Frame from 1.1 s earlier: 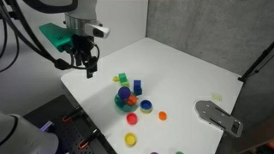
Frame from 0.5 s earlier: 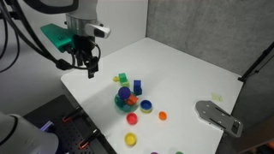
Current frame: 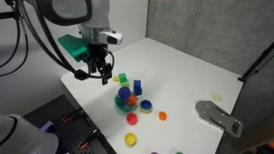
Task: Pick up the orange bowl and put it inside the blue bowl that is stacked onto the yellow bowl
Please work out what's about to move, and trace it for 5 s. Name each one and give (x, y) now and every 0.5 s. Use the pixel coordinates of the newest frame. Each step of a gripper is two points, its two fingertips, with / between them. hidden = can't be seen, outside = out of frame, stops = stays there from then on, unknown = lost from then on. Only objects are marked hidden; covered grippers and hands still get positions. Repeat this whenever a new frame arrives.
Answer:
gripper: (104, 84)/(94, 74) (120, 99)/(110, 88) (136, 109)/(125, 97) (140, 111)/(129, 99) (141, 121)/(131, 108) (143, 130)/(134, 117) (141, 133)/(132, 121) (142, 130)/(133, 120) (144, 130)/(134, 120) (147, 131)/(138, 122) (144, 130)/(141, 127)

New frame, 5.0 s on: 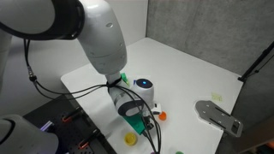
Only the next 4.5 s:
gripper: (144, 130)/(141, 127) (149, 127)/(147, 126) (156, 118)/(154, 117) (154, 107)/(153, 106) (153, 105)/(152, 104) (150, 105)/(149, 104) (148, 107)/(147, 105) (148, 107)/(142, 99) (144, 94)/(136, 85) (137, 80)/(126, 72)

